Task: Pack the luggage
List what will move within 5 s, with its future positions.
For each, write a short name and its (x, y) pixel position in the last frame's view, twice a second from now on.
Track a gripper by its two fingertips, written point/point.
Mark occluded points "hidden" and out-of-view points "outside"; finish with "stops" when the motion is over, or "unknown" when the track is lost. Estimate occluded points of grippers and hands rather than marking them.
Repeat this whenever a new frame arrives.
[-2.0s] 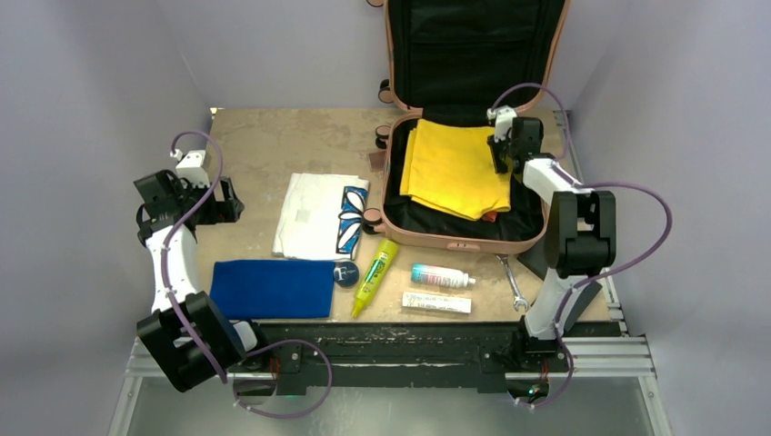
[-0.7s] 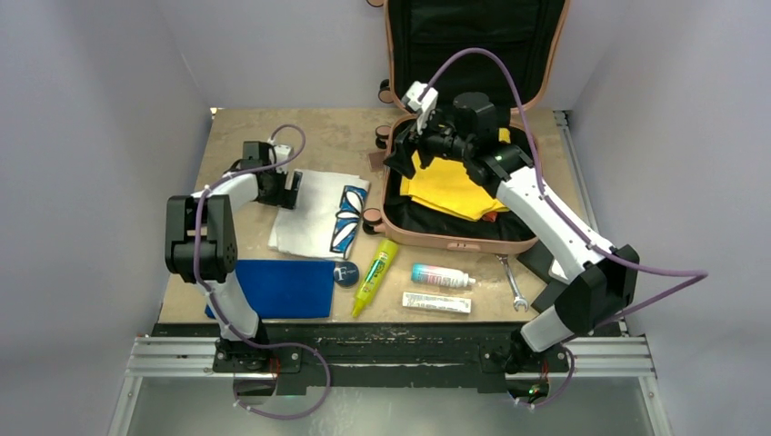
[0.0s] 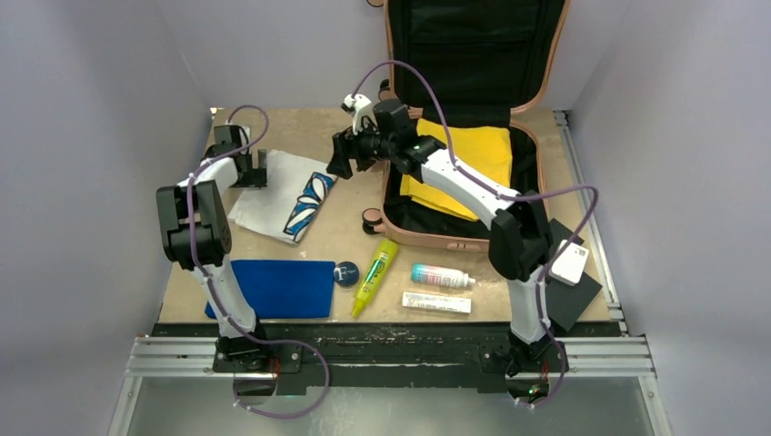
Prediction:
robot's left gripper: (226, 184)/(259, 184) (262, 184)/(293, 201) (302, 220)/(320, 241) (293, 226)/(303, 235) (291, 217)/(293, 218) (300, 214)/(301, 214) (306, 212)/(307, 213) (308, 212)/(309, 212) (315, 216)/(317, 217) (328, 220)/(330, 220) (301, 198)/(324, 210)
robot's right gripper: (329, 169)/(347, 155) (333, 165)/(354, 151) (375, 124)/(402, 115) (376, 126)/(402, 117) (362, 141)/(383, 141) (342, 156)/(359, 164) (316, 176)/(334, 182) (308, 191)/(326, 197) (304, 186)/(320, 194) stops

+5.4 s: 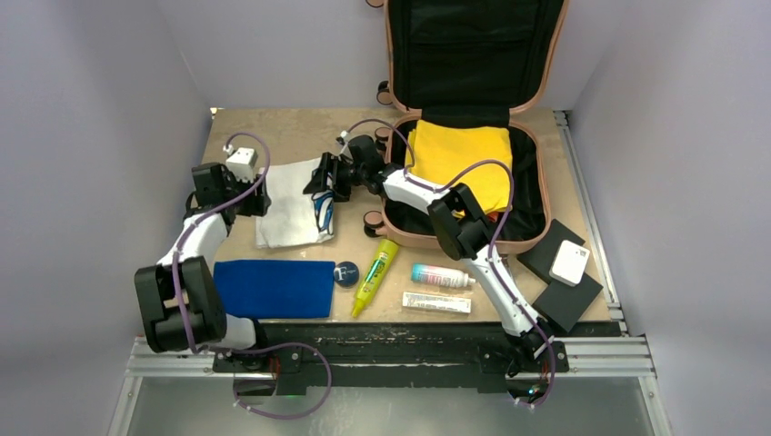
white folded shirt with blue print: (295, 204) (315, 194) (334, 185) (381, 165) (425, 159) (444, 163) (463, 167) stops
robot's left gripper: (252, 198)/(270, 200) (259, 215)/(274, 217) (237, 199)/(261, 200) (227, 194)/(256, 194) stops
robot's right gripper: (304, 195)/(319, 201) (310, 199)/(312, 200) (317, 188)/(319, 189) (411, 141)/(412, 141) (465, 159)/(466, 159) (486, 165)/(493, 165) (513, 133)/(542, 123) (455, 185)/(466, 157) (430, 206)/(434, 180) (430, 203)/(433, 181) (428, 197)/(431, 185)

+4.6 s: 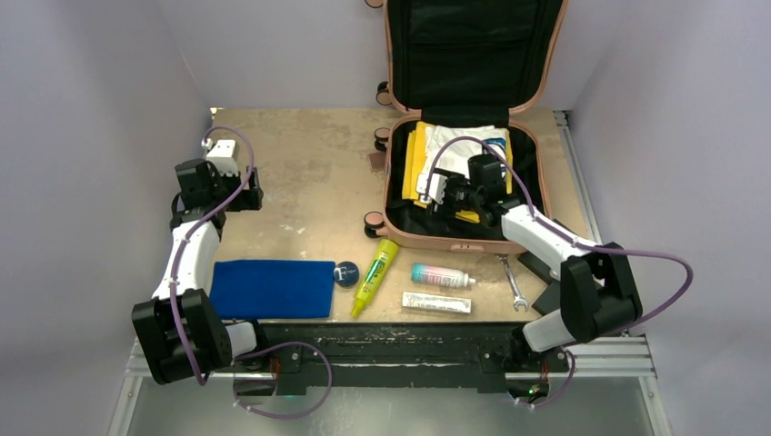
robot's left gripper: (230, 191)/(261, 192) (231, 193)/(262, 194) (231, 193)/(262, 194) (231, 193)/(262, 194) (231, 193)/(262, 194) (231, 193)/(262, 194) (231, 193)/(262, 194) (232, 192)/(266, 197) (242, 211)/(270, 230) (244, 229)/(267, 254) (230, 243)/(252, 270)
robot's right gripper: (429, 203)/(433, 181) (428, 198)/(431, 186) (428, 189)/(428, 188) (431, 195)/(431, 194) (425, 189)/(429, 166) (437, 134)/(437, 134) (440, 138)/(440, 137) (445, 133)/(445, 133) (439, 153)/(441, 151) (434, 116)/(445, 103) (403, 152)/(411, 134)

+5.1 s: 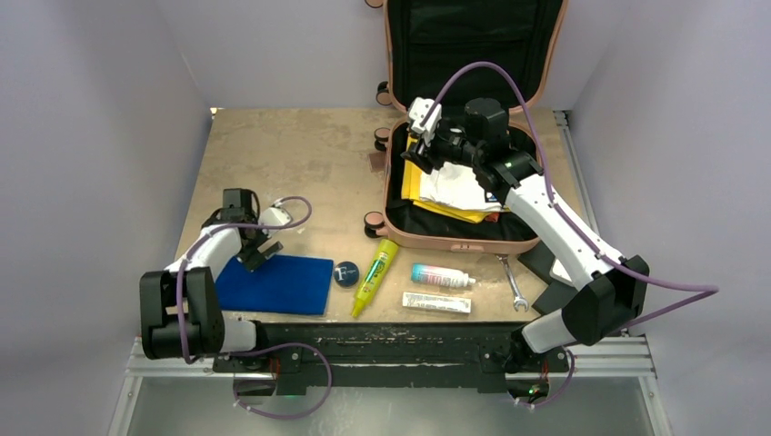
blue folded towel: (272, 284) (290, 220) (294, 204) (294, 204) (294, 204) (294, 204) (294, 204) (294, 204) (299, 205) (308, 210) (314, 215)
robot's left gripper: (231, 236)/(253, 263) (256, 165)/(281, 187) (210, 163)/(244, 171) (215, 187)/(239, 184) (229, 193)/(249, 189) (237, 202)/(257, 197) (221, 209)/(242, 200) (217, 210)/(238, 201) (217, 210)/(239, 202) (240, 214)/(262, 209) (232, 210)/(251, 203)
robot's right gripper: (402, 154)/(411, 135) (403, 153)/(412, 134) (392, 161)/(400, 141) (364, 182)/(368, 163) (329, 187)/(332, 166) (292, 228)/(290, 207) (267, 239)/(266, 215) (268, 229)/(267, 208) (282, 215)/(282, 215) (302, 224)/(302, 224) (299, 239)/(297, 219)

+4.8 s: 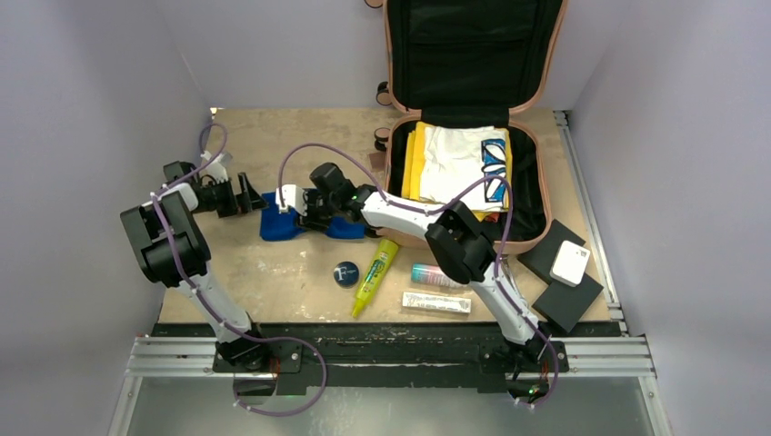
robot's left gripper: (247, 209)/(267, 205) (219, 216)/(239, 206) (219, 216)/(240, 207) (223, 217)/(244, 209) (249, 217)/(269, 211) (250, 211)/(269, 202) (250, 211)/(269, 203) (255, 209)/(274, 202) (258, 208)/(273, 202) (273, 218)/(274, 217) (263, 207)/(264, 206)
robot's right gripper: (304, 229)/(304, 212) (265, 250)/(261, 224) (272, 243)/(269, 221) (274, 231)/(274, 230) (271, 223)/(271, 223) (270, 226)/(270, 226) (270, 219)/(270, 218) (265, 216)/(265, 215) (263, 215)/(263, 214) (260, 223)/(260, 220) (290, 242)/(289, 209)

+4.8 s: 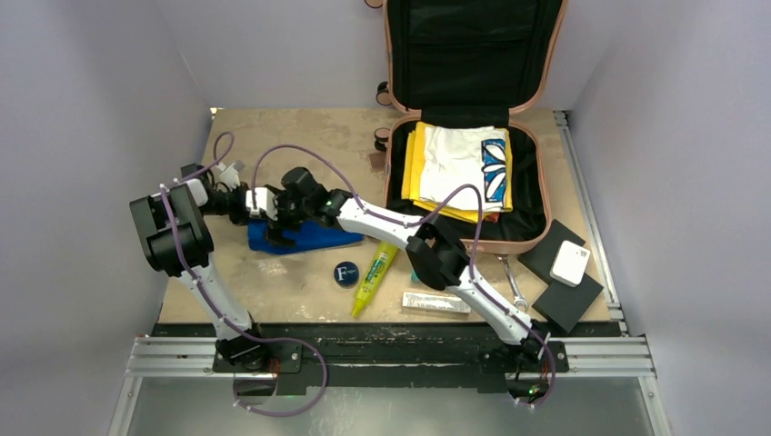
blue folded towel: (305, 226) (293, 199) (337, 161) (368, 180) (387, 227) (415, 249) (435, 255) (439, 243) stops
robot's left gripper: (270, 217)/(271, 216) (273, 170)/(274, 171) (340, 137)/(341, 138) (384, 149)/(385, 151) (415, 213)/(415, 216) (452, 246)/(452, 249) (457, 220)/(457, 223) (459, 199)/(459, 201) (458, 195)/(458, 197) stops
robot's right gripper: (272, 243)/(272, 211) (331, 196)/(336, 162) (382, 181)/(395, 149) (453, 146)/(481, 119) (477, 143)/(508, 120) (490, 142)/(523, 117) (503, 159)/(531, 128) (492, 197)/(504, 160) (471, 214)/(474, 176) (465, 203)/(466, 176) (463, 193)/(463, 191)

